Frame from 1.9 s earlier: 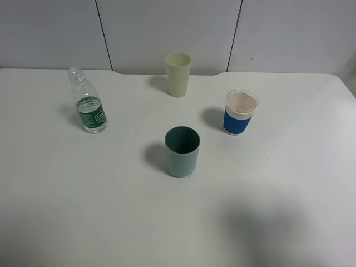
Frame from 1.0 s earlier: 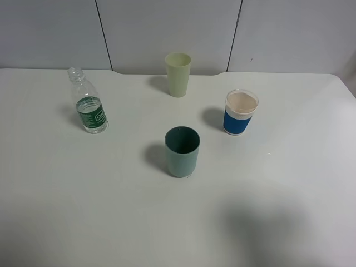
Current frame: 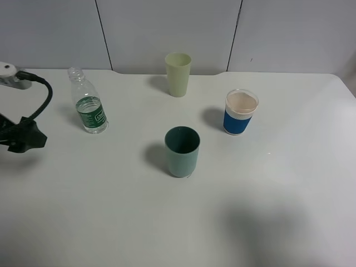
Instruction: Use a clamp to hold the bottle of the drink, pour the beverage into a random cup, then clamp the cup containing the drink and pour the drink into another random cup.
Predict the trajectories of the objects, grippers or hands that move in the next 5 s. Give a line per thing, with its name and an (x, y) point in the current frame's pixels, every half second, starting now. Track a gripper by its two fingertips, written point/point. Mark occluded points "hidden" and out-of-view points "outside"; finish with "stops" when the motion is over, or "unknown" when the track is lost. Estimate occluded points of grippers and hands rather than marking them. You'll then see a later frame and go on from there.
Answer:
clear bottle with green label: (88, 102) (88, 102) (88, 102) (92, 101) (94, 100) (94, 100) (94, 100) (82, 88) (81, 78) (91, 82) (107, 88)
left gripper: (47, 139)/(8, 122) (72, 129)/(35, 117) (98, 120)/(61, 111) (114, 113)/(76, 107) (122, 111)/(82, 104) (118, 108)/(86, 104) (113, 107)/(88, 103) (103, 95)/(77, 91) (98, 89)/(73, 77) (103, 92)/(80, 69) (112, 99)/(100, 70)

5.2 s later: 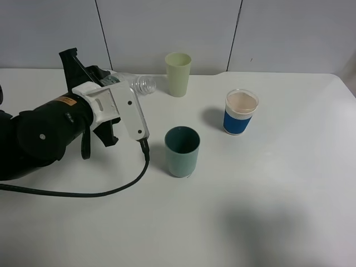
clear bottle with green label: (112, 89) (125, 91) (133, 91) (137, 90) (139, 89) (137, 87) (133, 83) (133, 81) (135, 76) (138, 69) (140, 63)
left gripper: (116, 102)/(108, 72) (126, 105)/(122, 75) (132, 104)/(132, 74) (133, 102)/(139, 71) (133, 100)/(142, 70) (131, 97)/(141, 68) (126, 93)/(137, 65) (125, 89)/(137, 61) (124, 82)/(139, 55) (125, 73)/(142, 47) (127, 62)/(148, 40)

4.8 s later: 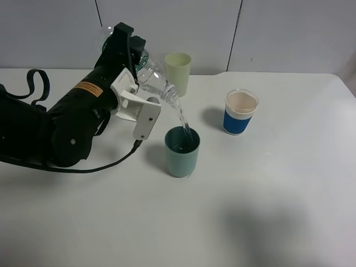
clear bottle with green label: (139, 65) (141, 61) (144, 58) (146, 58) (140, 49) (119, 41) (89, 46) (79, 61) (83, 74) (87, 86) (92, 94)
left gripper: (126, 65)/(145, 41) (129, 59)/(152, 38) (132, 55)/(157, 37) (135, 53)/(160, 37) (143, 52)/(146, 27) (137, 52)/(114, 34) (113, 58)/(82, 51) (102, 73)/(73, 66) (104, 84)/(77, 78) (107, 95)/(80, 90) (111, 102)/(85, 96)

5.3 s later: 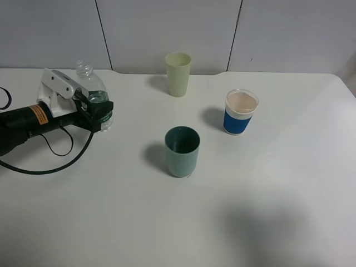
left gripper: (113, 105)/(88, 100) (111, 107)/(86, 102) (109, 107)/(85, 102) (107, 107)/(83, 102) (109, 108)/(83, 102) (111, 111)/(82, 102) (109, 116)/(71, 101) (84, 106)/(45, 88) (34, 63)/(0, 50) outside outside

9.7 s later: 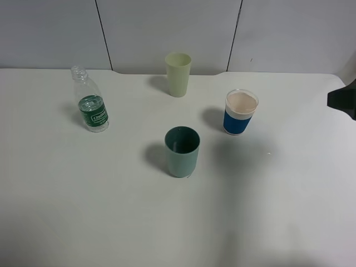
right gripper: (328, 99)/(355, 72) (291, 106)/(353, 77) (235, 123)/(282, 86) (208, 147)/(245, 106) (212, 169)/(247, 130) (203, 181)/(234, 143) (190, 182)/(219, 146) (177, 179)/(206, 143) (170, 177)/(199, 140) (164, 173)/(193, 136) (164, 167)/(189, 137)

